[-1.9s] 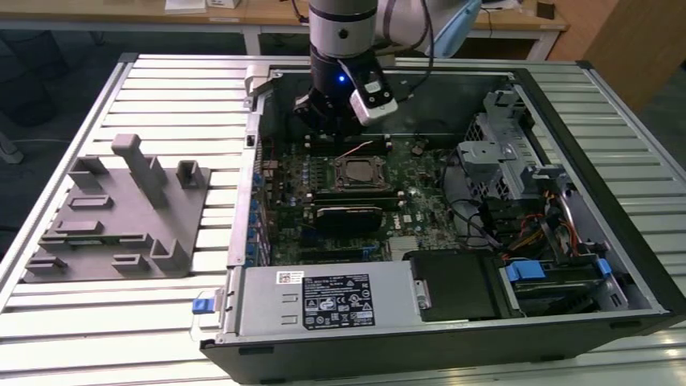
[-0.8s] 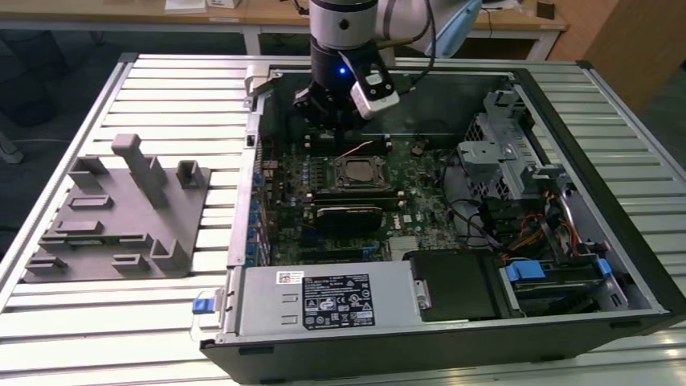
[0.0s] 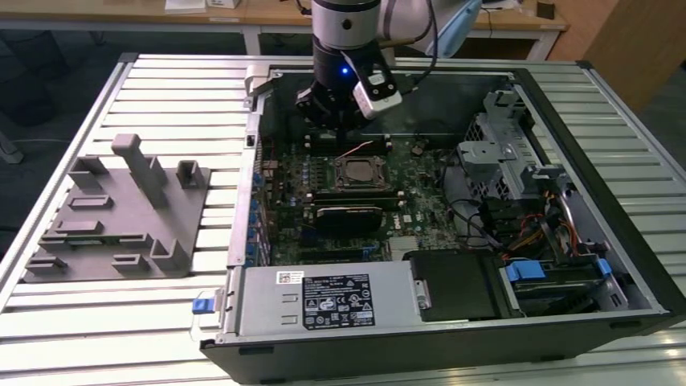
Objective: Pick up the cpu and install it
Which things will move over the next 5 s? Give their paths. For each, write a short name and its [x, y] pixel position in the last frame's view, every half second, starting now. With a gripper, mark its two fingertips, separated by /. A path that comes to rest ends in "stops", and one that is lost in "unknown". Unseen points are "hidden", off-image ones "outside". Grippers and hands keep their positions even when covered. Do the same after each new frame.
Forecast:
gripper: [341, 145]/[340, 145] [341, 145]/[340, 145] [341, 145]/[340, 145] [345, 146]/[345, 146] [351, 148]/[350, 148] [353, 150]/[353, 150] [353, 153]/[353, 153] [357, 155]/[357, 155] [360, 158]/[360, 158] stops

